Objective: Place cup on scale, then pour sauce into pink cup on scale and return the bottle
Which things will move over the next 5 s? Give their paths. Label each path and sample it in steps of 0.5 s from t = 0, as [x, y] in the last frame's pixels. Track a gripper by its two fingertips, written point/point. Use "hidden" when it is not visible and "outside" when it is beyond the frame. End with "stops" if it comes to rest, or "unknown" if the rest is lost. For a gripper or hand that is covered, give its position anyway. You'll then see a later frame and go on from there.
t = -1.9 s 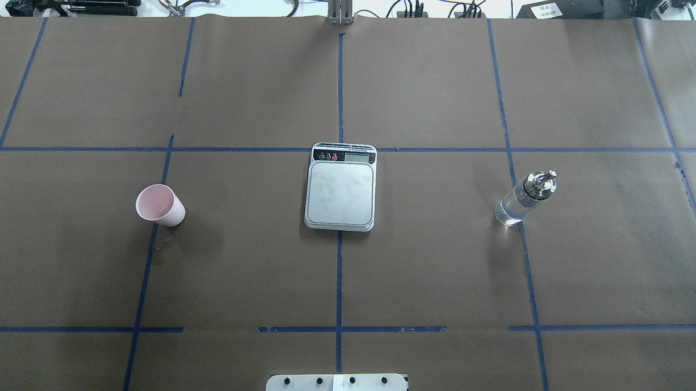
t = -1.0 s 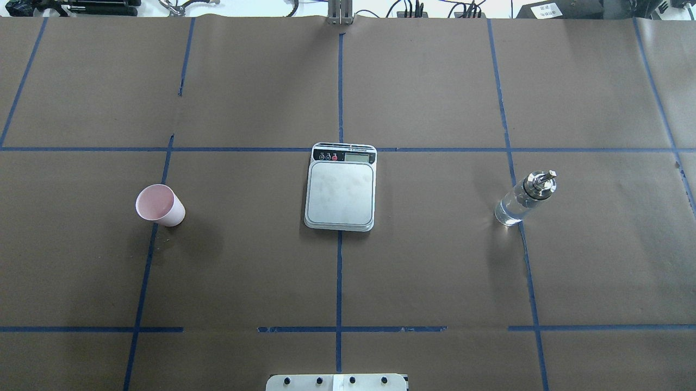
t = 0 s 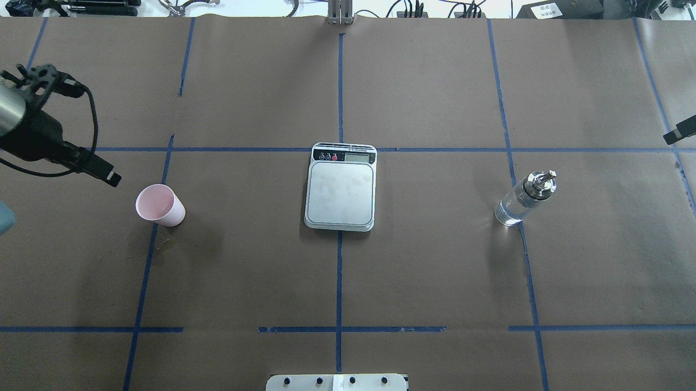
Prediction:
pink cup: [161, 205] [161, 205] [161, 205] [161, 205] [161, 205] [165, 204] [216, 172] [272, 162] [337, 174] [342, 184] [343, 185]
robot's left gripper: [80, 167]/[114, 179] [113, 181]/[147, 196] [119, 183]/[152, 197] [128, 191]/[159, 205] [139, 202]/[158, 211] [151, 202]/[152, 202] [185, 167]/[187, 167] [274, 168]/[275, 168] [320, 177]/[321, 177] [326, 187]/[327, 187] [325, 188]/[327, 188]
robot's right gripper: [668, 141]/outside [665, 141]/[695, 132] [660, 145]/[691, 136] [657, 148]/[687, 139] [655, 149]/[684, 140] [654, 149]/[683, 140] [647, 149]/[676, 140] [630, 156]/[655, 143] [620, 172]/[644, 160] [613, 171]/[640, 165] [611, 166]/[638, 164]

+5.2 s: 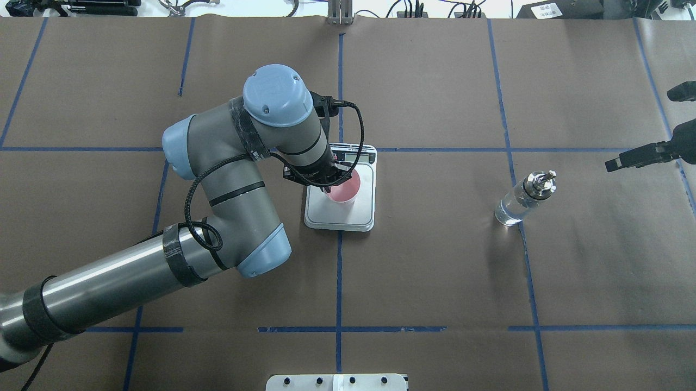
robot's left gripper: [325, 188]/[327, 188] [322, 187]/[330, 187] [307, 169]/[325, 169] [295, 141]/[313, 140] [290, 136]/[308, 135] [287, 136]/[307, 135] [272, 138]/[293, 136] [251, 141]/[274, 139] [248, 139]/[270, 138] stops
robot's right gripper: [607, 168]/[634, 164] [599, 171]/[624, 166] [588, 175]/[611, 170] [569, 211]/[591, 202] [537, 240]/[562, 227] [517, 246]/[552, 235] [520, 228]/[562, 222] [516, 215]/[560, 211] [508, 212]/[550, 211] [507, 211]/[548, 210] [500, 214]/[541, 212]

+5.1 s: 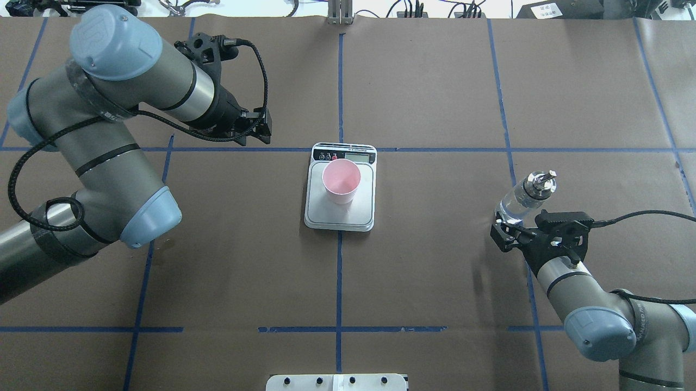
clear bottle with metal spout: [524, 199] [524, 199] [524, 199] [524, 197] [525, 195] [525, 192] [521, 186] [500, 172] [470, 162] [435, 156] [419, 152]
robot's left gripper: [245, 141]/[268, 139] [245, 141]/[268, 139] [245, 140]/[267, 138] [243, 139]/[265, 137] [242, 139]/[265, 137] [242, 139]/[265, 137] [243, 139]/[265, 137] [239, 136]/[261, 134] [227, 130]/[248, 128] [216, 127]/[236, 125] [198, 129]/[219, 128]
robot's right gripper: [499, 214]/[540, 212] [501, 211]/[542, 209] [501, 203]/[542, 202] [501, 201]/[542, 200] [495, 195]/[534, 194] [500, 188]/[534, 187] [499, 180]/[529, 178] [480, 166]/[511, 162] [447, 157]/[478, 151] [419, 154]/[449, 144] [407, 152]/[433, 137]

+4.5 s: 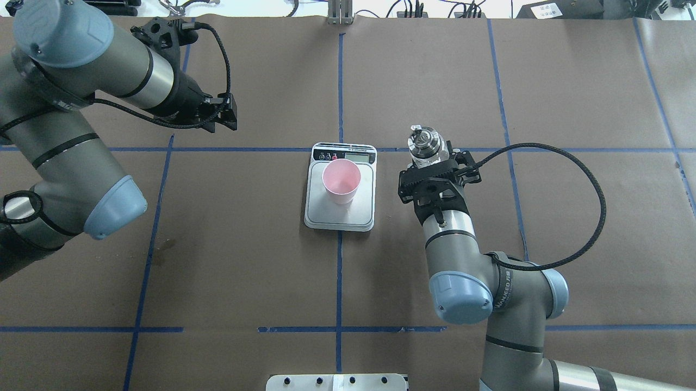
clear bottle with metal spout: [432, 155] [418, 151] [420, 152] [420, 158] [416, 163] [416, 160] [415, 157] [414, 153] stops
robot's left gripper: [214, 128]/[235, 125] [197, 129]/[217, 128] [190, 128]/[211, 128] stops
robot's right gripper: [417, 154]/[448, 144] [407, 151]/[432, 136] [418, 155]/[438, 136] [420, 157]/[435, 137] [419, 163]/[430, 142] [420, 160]/[425, 139] [421, 154]/[422, 133] [423, 150]/[420, 129] stops

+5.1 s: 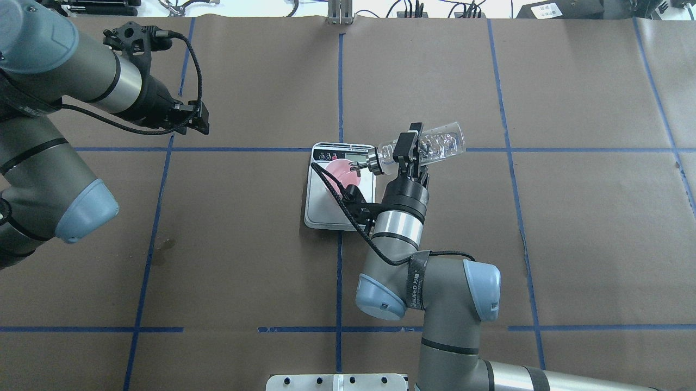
clear bottle with metal spout: [414, 149] [414, 149] [417, 148] [422, 156] [419, 163] [423, 167] [499, 168] [510, 169] [516, 170] [523, 172] [523, 174]
robot's right gripper: [424, 147]/[417, 125] [423, 145]/[418, 123] [423, 148]/[428, 127] [420, 154]/[435, 135] [408, 164]/[432, 149] [424, 168]/[453, 159] [477, 168]/[506, 163] [492, 164]/[521, 163] [498, 162]/[527, 162] [500, 163]/[529, 163] [500, 167]/[529, 167]

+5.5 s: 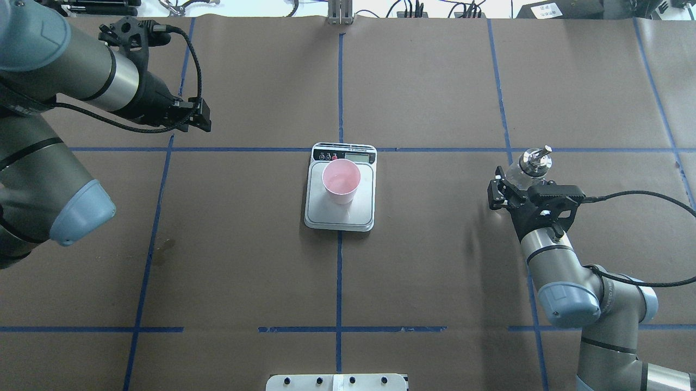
robot's left gripper: [188, 127]/[209, 127] [188, 127]/[209, 127] [188, 126]/[209, 126] [188, 126]/[209, 126] [188, 127]/[209, 127] [188, 128]/[209, 127] [187, 127]/[209, 127] [186, 128]/[208, 128] [185, 129]/[207, 129] [176, 129]/[197, 130] [116, 110]/[138, 115]
robot's right gripper: [500, 169]/[528, 169] [502, 171]/[531, 172] [502, 173]/[531, 173] [498, 177]/[537, 177] [494, 179]/[535, 179] [500, 194]/[540, 193] [504, 212]/[544, 209] [532, 227]/[573, 222] [548, 237]/[588, 232] [591, 213]/[631, 205] [654, 154]/[692, 148]

